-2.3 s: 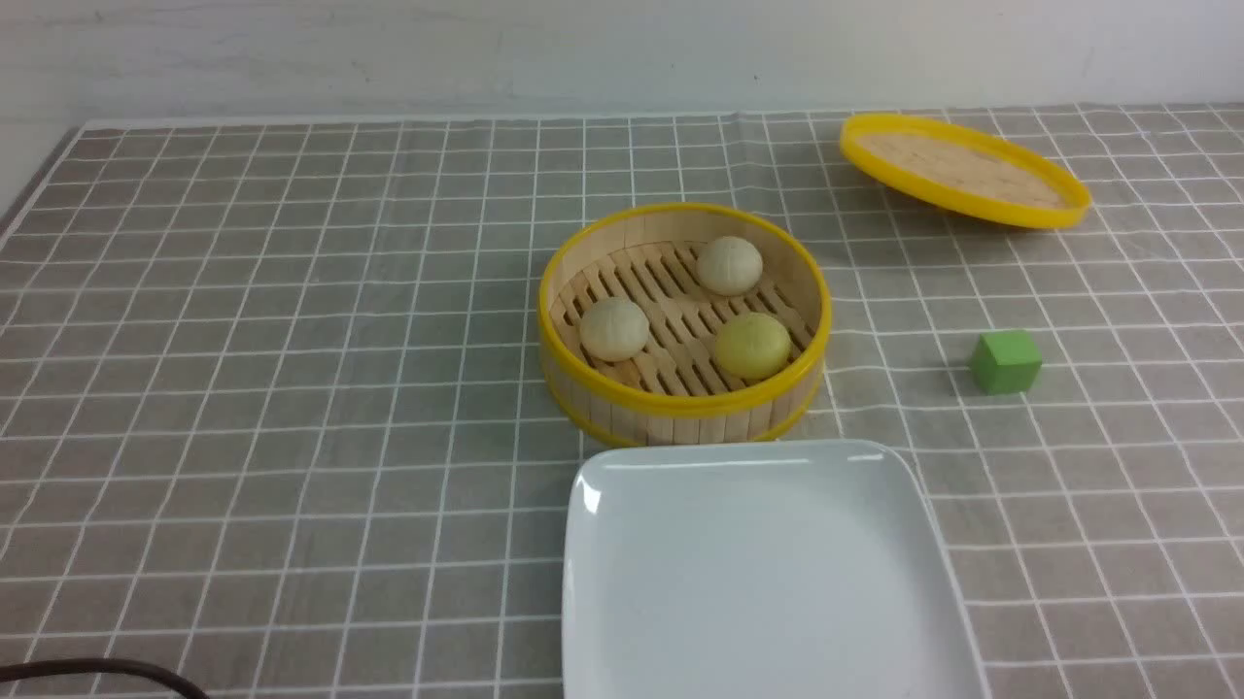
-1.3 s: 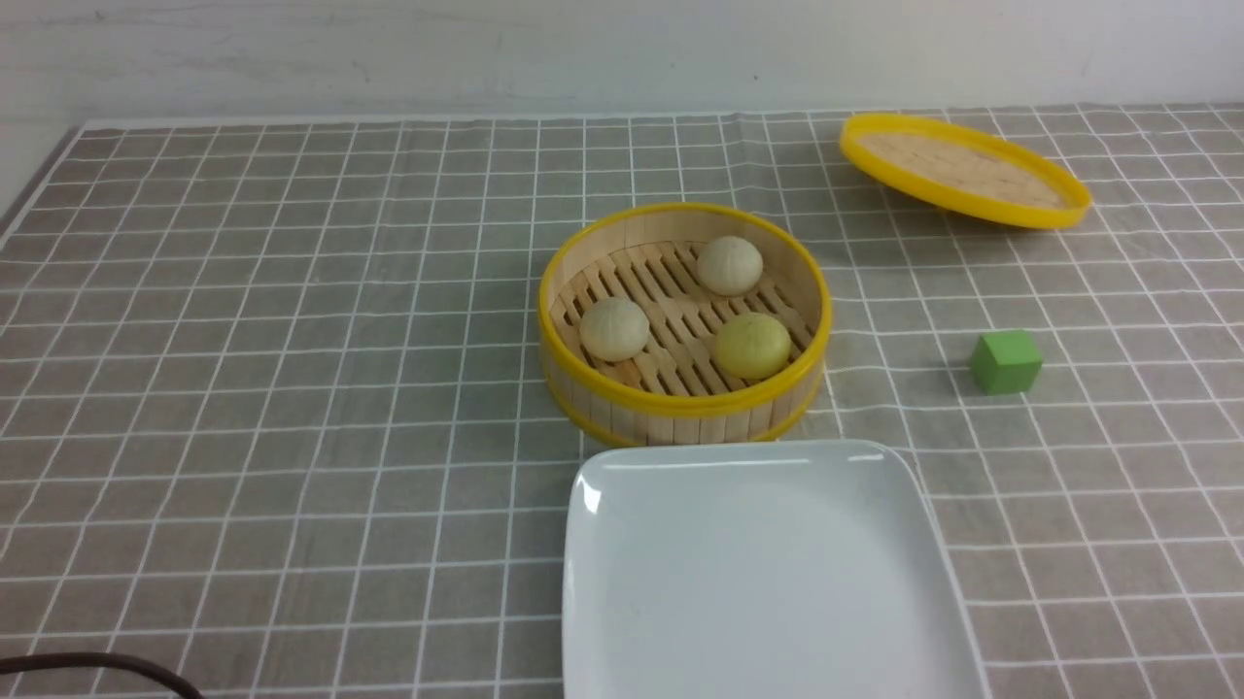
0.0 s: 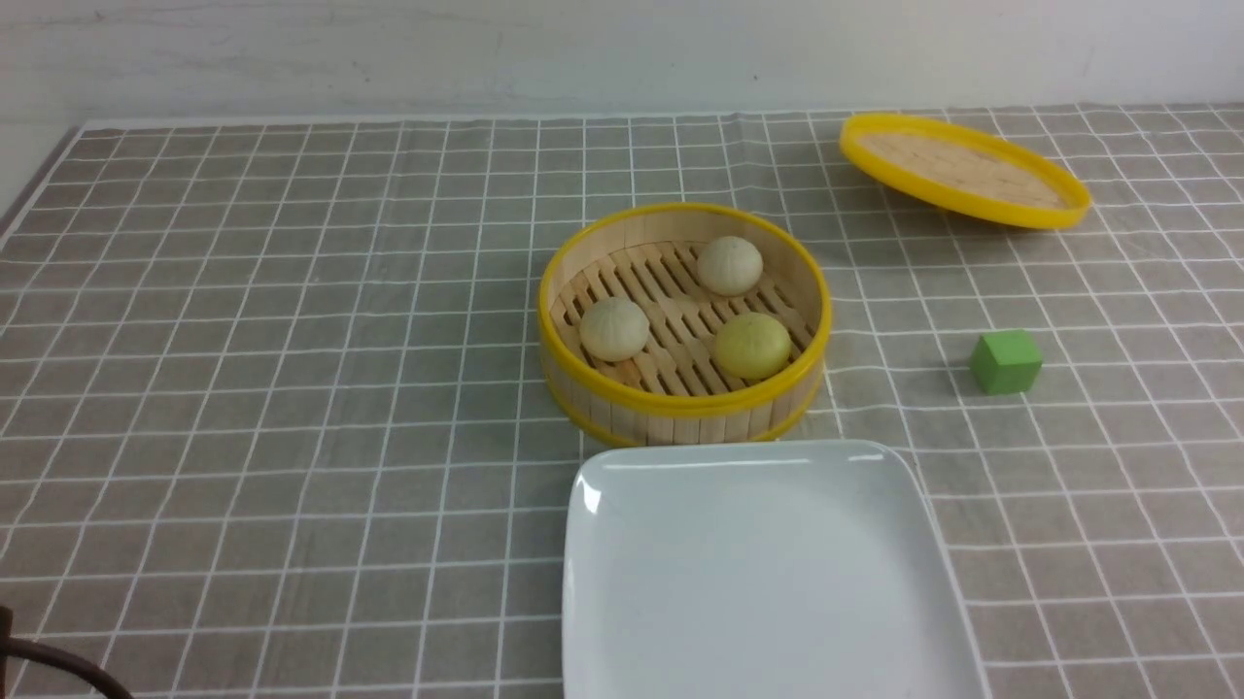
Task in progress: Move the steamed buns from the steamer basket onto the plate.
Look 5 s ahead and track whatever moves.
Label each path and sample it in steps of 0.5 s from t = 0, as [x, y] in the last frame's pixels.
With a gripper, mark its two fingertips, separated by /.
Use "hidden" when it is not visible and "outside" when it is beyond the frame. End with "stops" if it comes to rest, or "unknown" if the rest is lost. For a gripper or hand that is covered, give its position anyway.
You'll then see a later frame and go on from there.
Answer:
robot's left gripper: outside outside outside outside outside outside [269, 177]/[322, 182] [382, 176]/[420, 173] [430, 243]/[466, 245] [541, 208]/[592, 225] [534, 271]/[584, 283]

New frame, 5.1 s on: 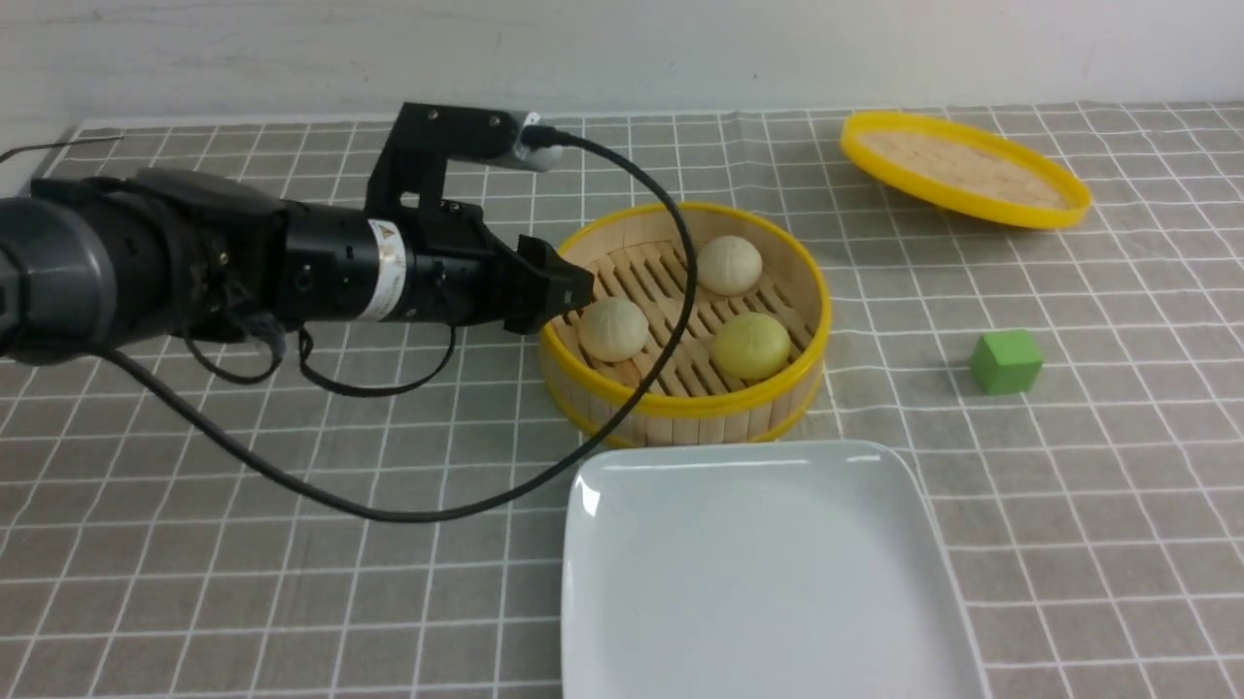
white steamed bun: [614, 328] [614, 328] [614, 328] [614, 328] [615, 329] [636, 325] [725, 307] [673, 534] [640, 612] [669, 687] [661, 689]
robot's left gripper: [537, 276]/[588, 288] [582, 271]/[630, 286] [582, 299]/[629, 315] [584, 296]/[633, 313] [604, 321]/[623, 328] [628, 304]/[631, 304] [710, 285]/[713, 286] [660, 506]/[663, 507] [630, 591]/[633, 592] [634, 617]/[671, 634] [639, 607]/[684, 627]

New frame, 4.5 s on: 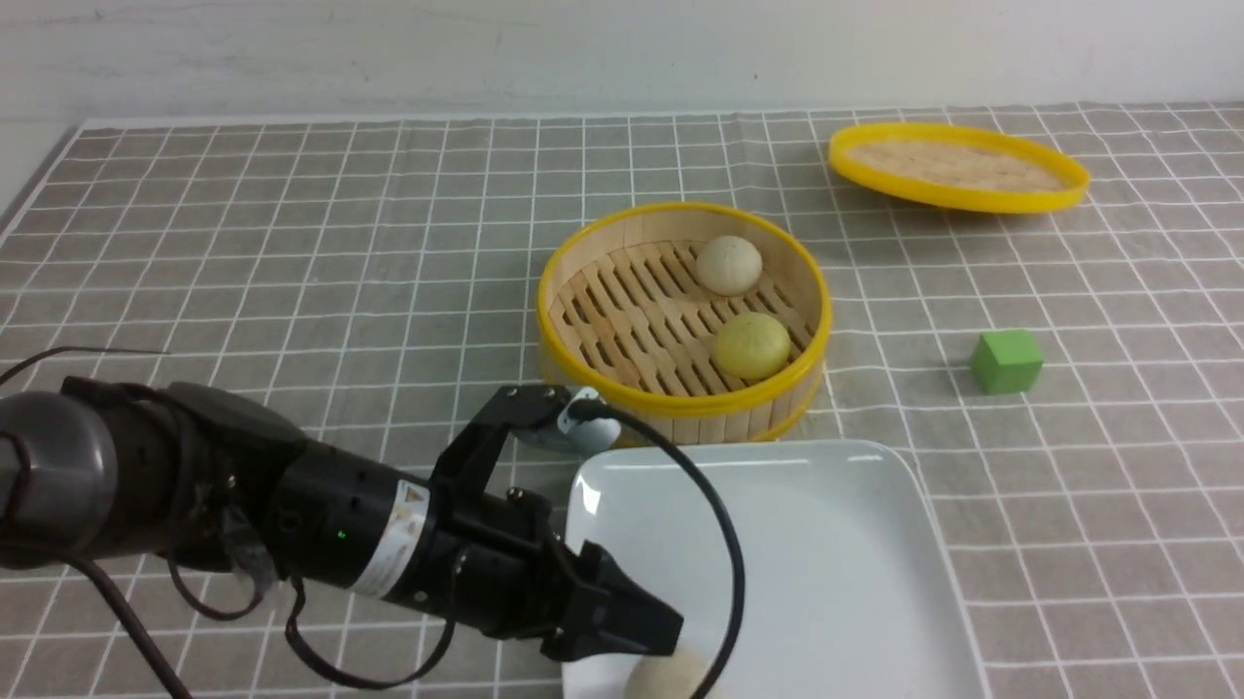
yellow steamed bun: [750, 346] [750, 346] [750, 346] [750, 346] [750, 346] [750, 346] [750, 346] [750, 343] [750, 339] [789, 328] [842, 542]
robot's left gripper: [634, 617]/[671, 634] [639, 607]/[684, 627] [558, 323]/[621, 360] [451, 214]/[528, 239] [433, 203]/[511, 224] stops
robot's right gripper: outside outside [1199, 337]/outside [982, 285]/[1018, 259] [867, 279]/[888, 254] [773, 342]/[798, 306] [748, 326]/[772, 292] [744, 362]/[765, 327] [748, 340]/[748, 339] [790, 309]/[791, 308] [859, 532]/[860, 530]

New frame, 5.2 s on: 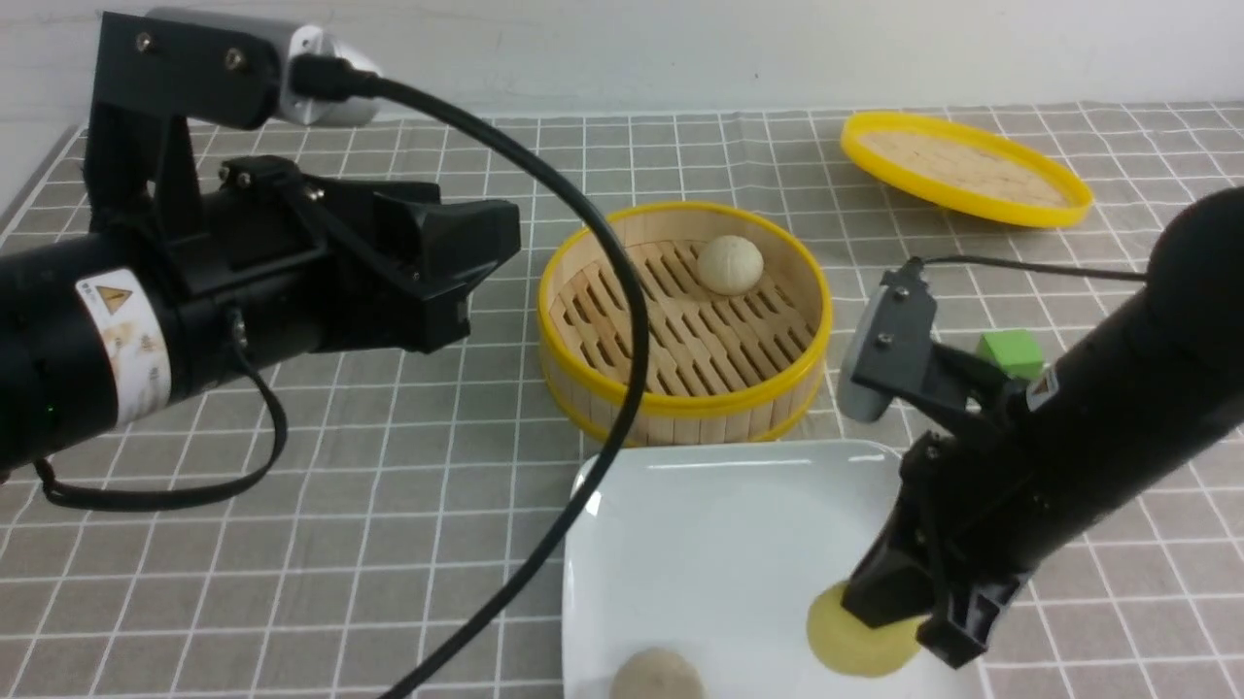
yellow steamed bun: [863, 627] [857, 662] [862, 690] stops
white steamed bun: [729, 266] [729, 266] [729, 266] [729, 266] [729, 266] [729, 266] [727, 264] [721, 262] [743, 247] [810, 249] [861, 420]
robot's right gripper: [857, 603]/[858, 601] [846, 647]/[857, 606] [762, 457]/[801, 387] [860, 200]/[897, 168] [775, 237]/[803, 211] [738, 245]/[762, 219] [728, 285]/[749, 258] [719, 276]/[724, 268] [731, 231]/[732, 230] [840, 196]/[841, 195] [876, 456]/[877, 454]

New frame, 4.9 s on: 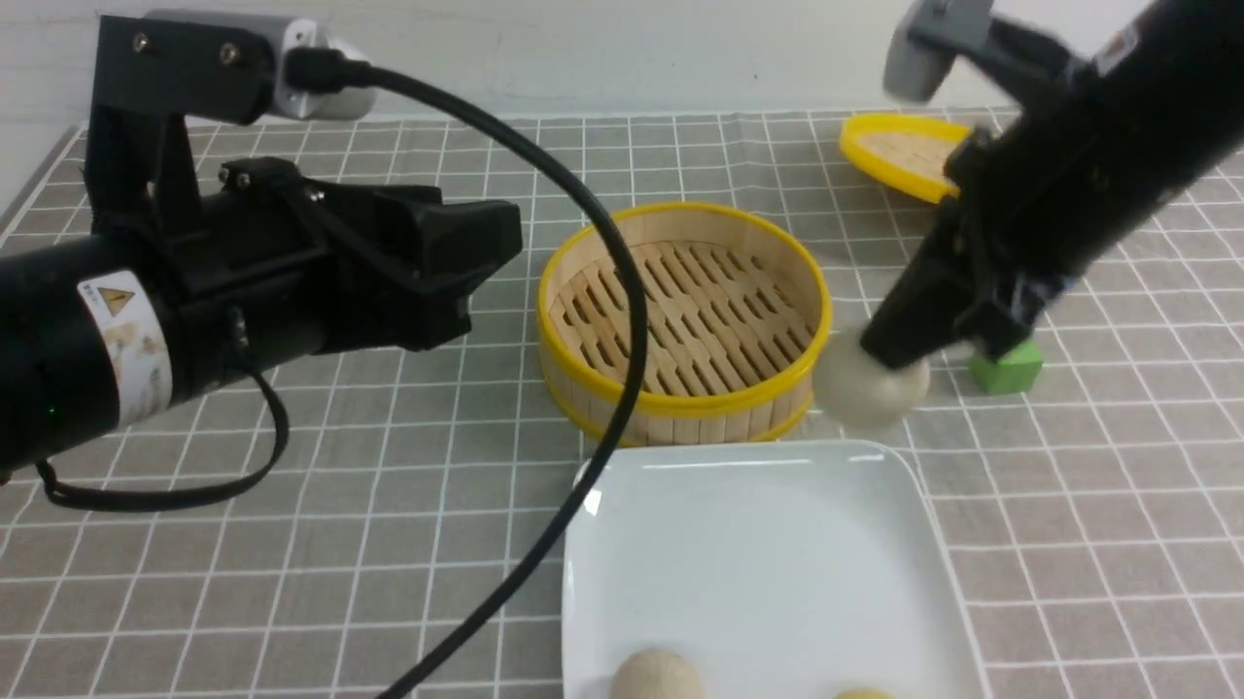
white steamed bun: [869, 381] [832, 577] [793, 569] [784, 526] [765, 486] [775, 519] stops
robot's left gripper: [441, 209]/[512, 226] [499, 252]/[564, 270] [501, 255]/[566, 272] [449, 215]/[519, 231] [328, 131]/[409, 144] outside outside outside outside outside outside
robot's right gripper: [882, 349]/[883, 347] [839, 560]/[840, 558] [792, 554]/[793, 551] [780, 475]/[798, 429] [781, 370]/[822, 303] [1055, 126]/[1135, 84] outside outside outside outside outside

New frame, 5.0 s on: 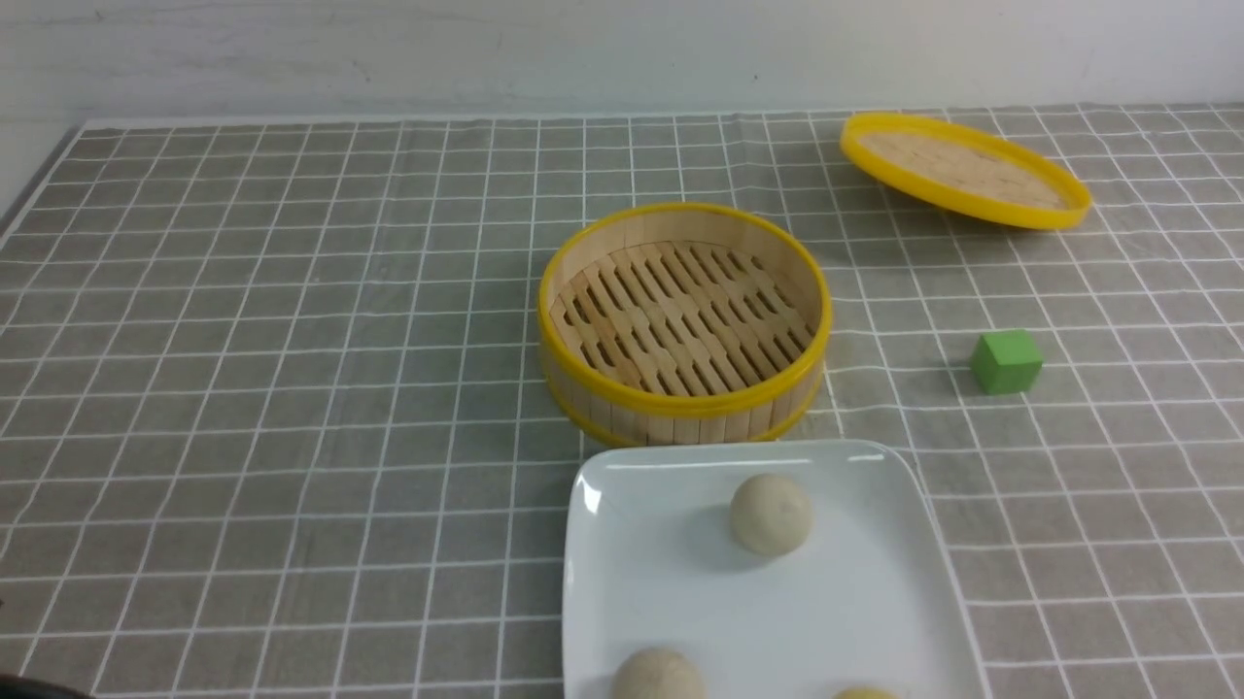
robot's left gripper: outside outside outside outside [75, 558]/[131, 575] [45, 658]/[99, 658] outside stops

